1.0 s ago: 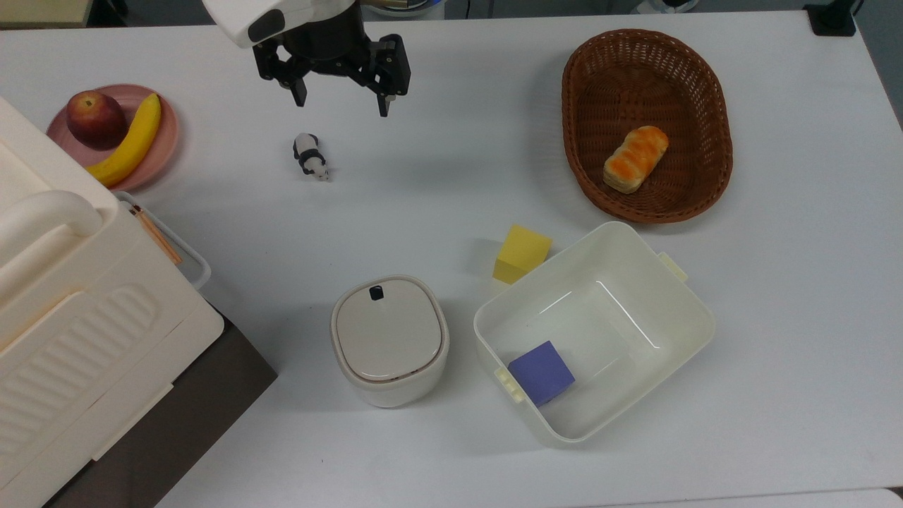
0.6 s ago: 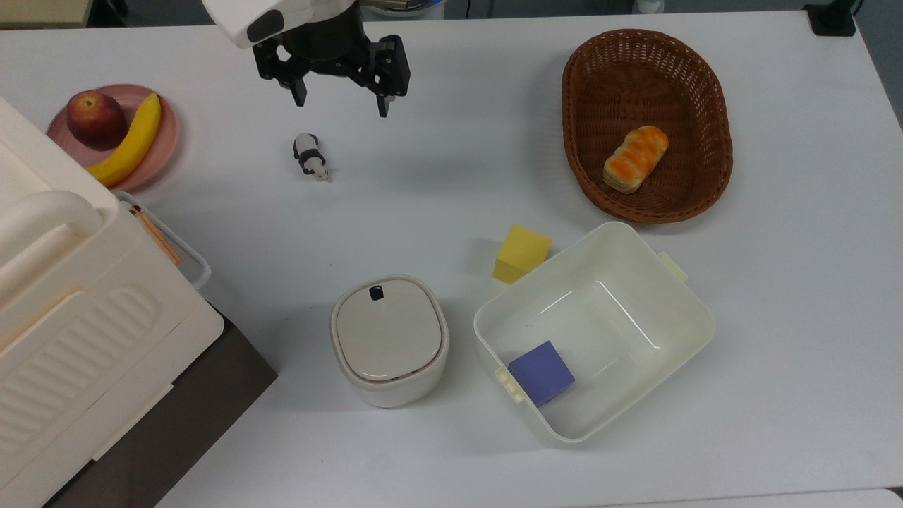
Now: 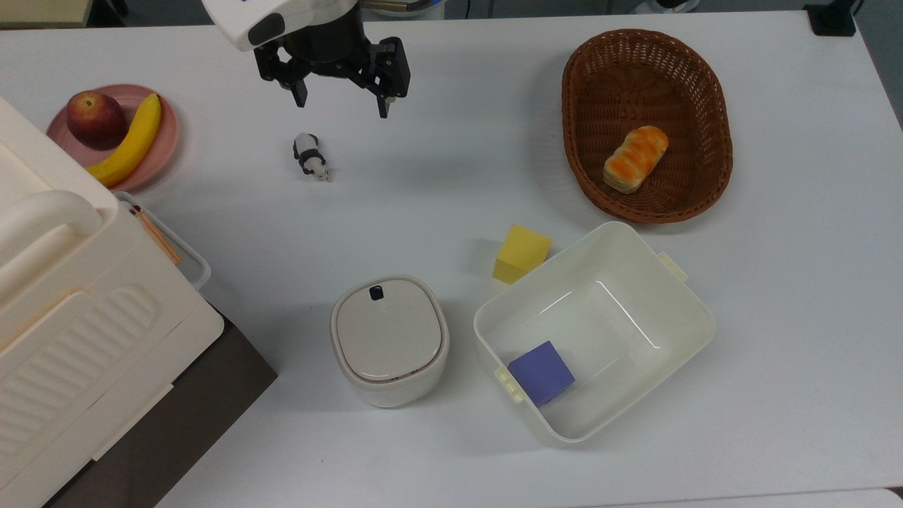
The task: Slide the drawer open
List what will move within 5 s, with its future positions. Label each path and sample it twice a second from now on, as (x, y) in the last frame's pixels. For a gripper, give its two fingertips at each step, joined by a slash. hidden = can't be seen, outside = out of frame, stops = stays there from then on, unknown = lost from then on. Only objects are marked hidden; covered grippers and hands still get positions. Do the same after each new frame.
wooden drawer with white handle: (107, 288) (107, 288) (107, 288) (107, 288) (107, 288) (107, 288) (107, 288) (119, 277) (145, 254) (169, 234) (176, 227)
gripper: (306, 102)/(380, 111) (307, 103)/(381, 113) (309, 106)/(382, 116) (279, 126)/(355, 129) (208, 191)/(283, 181) (167, 221)/(238, 201) (160, 241)/(228, 221) (174, 243)/(239, 221) (204, 211)/(266, 187) (231, 193)/(289, 166) (240, 179)/(301, 152)

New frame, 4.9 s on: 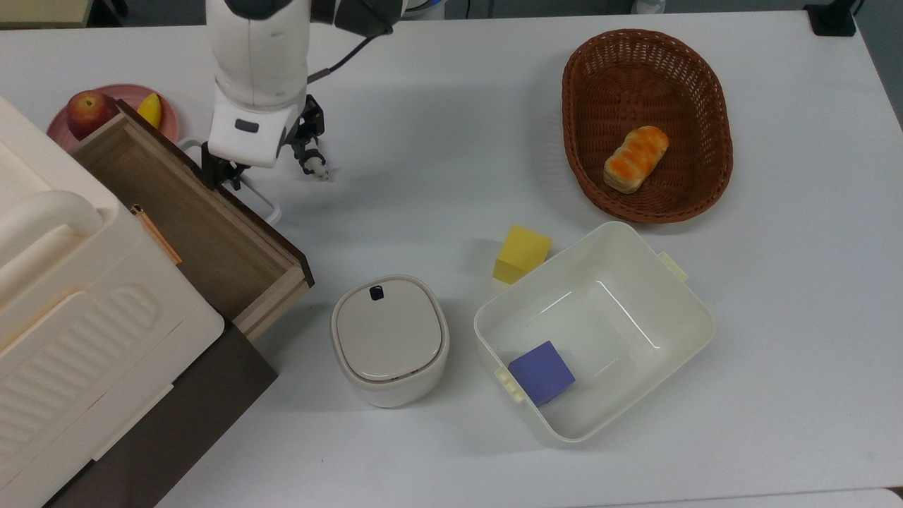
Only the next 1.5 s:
gripper: (238, 185)/(297, 157) (236, 148)/(307, 125) (319, 122)/(394, 128) (320, 117)/(393, 131)

